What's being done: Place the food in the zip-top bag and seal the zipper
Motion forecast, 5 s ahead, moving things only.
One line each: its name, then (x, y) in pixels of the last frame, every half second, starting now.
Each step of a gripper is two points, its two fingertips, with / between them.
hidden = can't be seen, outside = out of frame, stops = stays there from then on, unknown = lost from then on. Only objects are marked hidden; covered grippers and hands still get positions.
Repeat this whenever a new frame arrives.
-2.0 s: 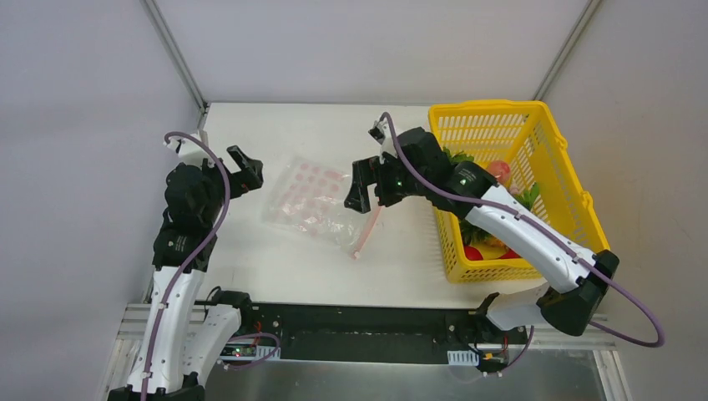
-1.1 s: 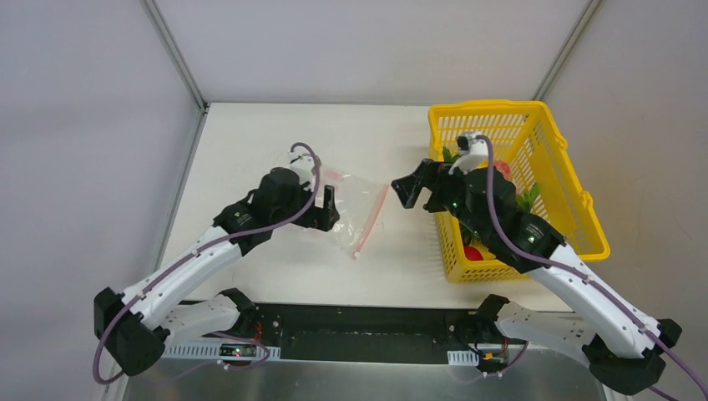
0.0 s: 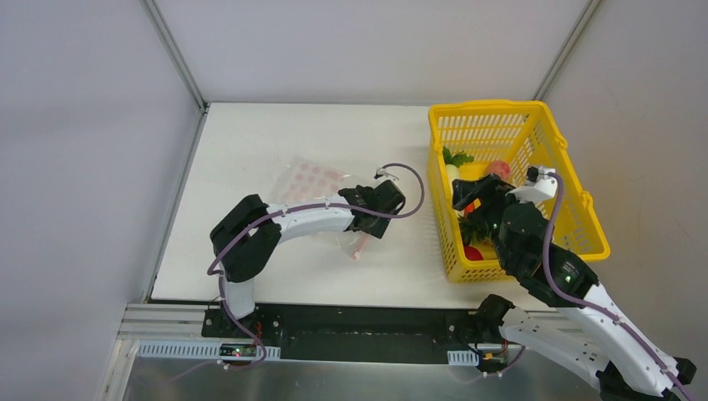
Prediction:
clear zip-top bag with pink zipper: (323, 206) (323, 205) (322, 203) (316, 199) (309, 200) (313, 203) (317, 205) stops
robot's left gripper: (356, 217)/(376, 227) (358, 221)/(371, 227) (365, 223)/(366, 223) (351, 213)/(352, 214) (337, 210)/(338, 210) (337, 215)/(337, 215) (327, 214)/(343, 219) (328, 211)/(346, 217) (326, 207)/(341, 213) (334, 212)/(343, 216) (334, 217)/(338, 219)
robot's right gripper: (456, 180)/(480, 190) (454, 183)/(476, 193) (453, 183)/(475, 193) (441, 187)/(461, 194) (377, 202)/(392, 204) (350, 200)/(359, 203) (350, 202)/(350, 202) stops

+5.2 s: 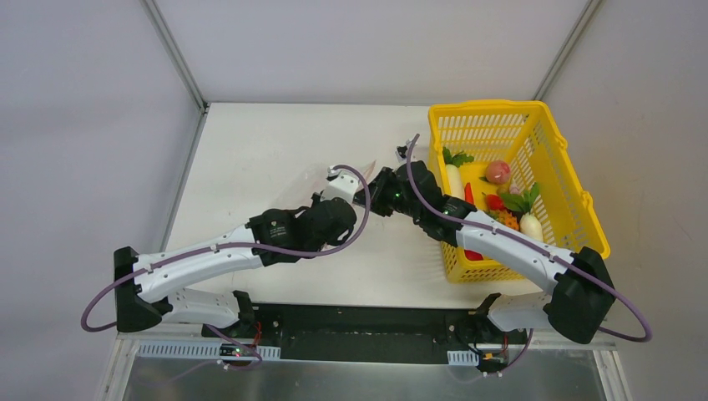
clear zip-top bag with pink zipper: (320, 203) (321, 204) (323, 205) (326, 205) (324, 206) (322, 207) (317, 210) (310, 213) stops
yellow plastic basket: (512, 191) (512, 191) (512, 191) (512, 191) (512, 191) (512, 191) (512, 191) (512, 191) (512, 191) (479, 176) (451, 163)
toy pineapple: (491, 228) (491, 228) (491, 228) (491, 228) (491, 228) (491, 228) (491, 228) (491, 228) (491, 228) (461, 212) (435, 197)
long white toy radish with green leaves: (455, 183) (455, 183) (455, 183) (455, 183) (455, 183) (455, 183) (455, 183) hidden (455, 183) (431, 169) (410, 157)
robot's left gripper: (333, 217)/(337, 219) (326, 213)/(327, 214) (307, 206)/(308, 206) (321, 208)/(331, 211) (338, 217)/(341, 218) (311, 204)/(311, 204) (316, 210)/(317, 210) (317, 215)/(318, 215) stops
robot's right gripper: (350, 198)/(350, 198) (355, 205)/(355, 205) (369, 220)/(369, 220) (369, 215)/(369, 215) (364, 215)/(364, 215) (371, 221)/(371, 221) (362, 216)/(366, 216) (379, 194)/(397, 194) (441, 146)/(470, 160) (399, 134)/(424, 144) (381, 123)/(407, 128)

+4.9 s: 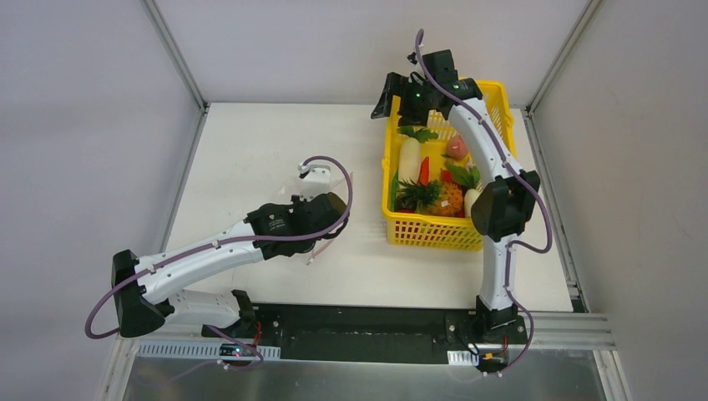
toy pineapple: (435, 197) (435, 197) (435, 197) (436, 197) (437, 196) (436, 189) (432, 178) (416, 172) (388, 175) (355, 186) (354, 183)
robot's left gripper: (317, 217)/(318, 218) (317, 218)/(317, 218) (318, 220)/(319, 220) (319, 221)/(320, 222) (318, 223)/(318, 224) (318, 224)/(319, 224) (323, 225)/(323, 225) (328, 226)/(328, 226) (334, 224)/(335, 224) (330, 222)/(331, 222) (324, 218)/(325, 218)
robot's right gripper: (374, 116)/(399, 123) (424, 157)/(453, 147) (420, 194)/(435, 171) (416, 203)/(427, 180) (412, 197)/(418, 185) (414, 180)/(417, 175) (418, 146)/(422, 141) (423, 138)/(427, 134) (380, 158)/(382, 153) (360, 159)/(364, 156) (361, 157)/(365, 155)

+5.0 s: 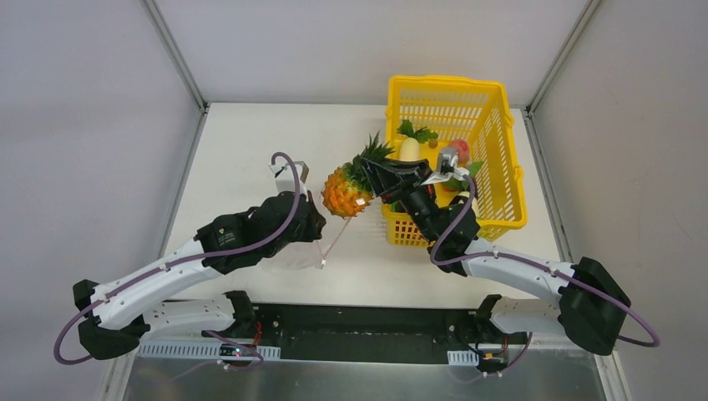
clear zip-top bag with pink zipper: (306, 226) (308, 226) (308, 226) (306, 225) (308, 222) (309, 223) (309, 226) (309, 226) (318, 222) stops
toy pineapple: (354, 183) (352, 189) (352, 184) (351, 178) (350, 187) (349, 196) (346, 200) (348, 197) (335, 206) (315, 222) (312, 228)
robot's left gripper: (325, 218)/(325, 218) (322, 217)/(323, 217) (325, 216)/(325, 216) (331, 215)/(331, 215) (325, 212)/(326, 211) (323, 212)/(323, 212) (323, 210)/(324, 209) (326, 207)/(327, 207) (329, 205)/(329, 205) (311, 204)/(311, 204) (305, 206)/(305, 206)
robot's right gripper: (362, 157)/(366, 154) (355, 166)/(359, 162) (359, 156)/(363, 153) (365, 147)/(367, 146) (363, 163)/(366, 162) (355, 172)/(359, 169) (343, 176)/(347, 171) (349, 177)/(354, 172) (345, 182)/(350, 178) (332, 188)/(352, 166) (340, 179)/(363, 165)

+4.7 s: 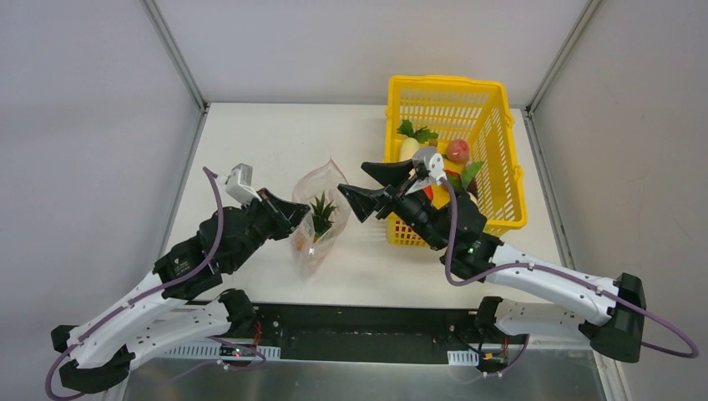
clear zip-top bag with pink zipper: (317, 218) (315, 216) (291, 216) (289, 224) stops
toy pineapple: (313, 227) (311, 229) (286, 231) (282, 231) (279, 234) stops
long white toy radish with green leaves: (410, 157) (410, 157) (410, 157) (410, 157) (410, 157) (410, 157) (410, 157) (410, 157) (412, 158) (414, 153) (416, 140)
robot's left gripper: (308, 205)/(309, 205) (306, 204)/(306, 204) (272, 186)/(273, 186) (291, 214)/(292, 214) stops
robot's right gripper: (340, 183)/(361, 164) (328, 186)/(344, 178) (318, 189)/(318, 189) (325, 201)/(327, 200) (352, 170)/(376, 163) (419, 141)/(445, 150) (405, 164)/(426, 171) (402, 170)/(422, 176) (403, 177)/(420, 182) (408, 166)/(424, 171) (411, 164)/(426, 169)

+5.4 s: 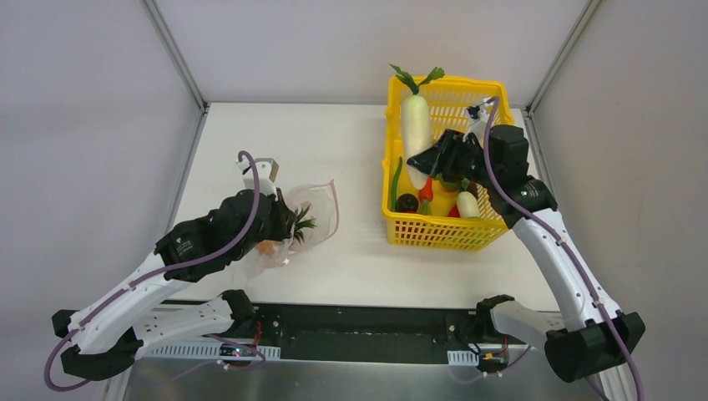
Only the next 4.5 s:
clear zip-top bag with pink zipper: (290, 226) (291, 226) (294, 228) (298, 230) (301, 232) (304, 234) (308, 233) stops
toy pineapple: (278, 235) (279, 235) (281, 235) (284, 235) (287, 238) (289, 242) stops
long white toy radish with green leaves: (417, 128) (372, 178) (360, 227) (356, 235) (350, 231) (344, 226) (340, 221) (338, 224) (334, 232) (332, 234)
robot's left gripper: (295, 213)/(296, 213) (296, 213)/(297, 213) (299, 213)/(300, 213) (305, 216)/(306, 216) (323, 223)/(324, 223) stops
robot's right gripper: (410, 160)/(423, 162) (384, 203)/(395, 200) (380, 260)/(392, 250) (373, 260)/(387, 248) (363, 247)/(377, 234) (360, 252)/(373, 238) (352, 238)/(365, 224) (347, 230)/(362, 215) (340, 231)/(358, 215) (343, 243)/(359, 230)

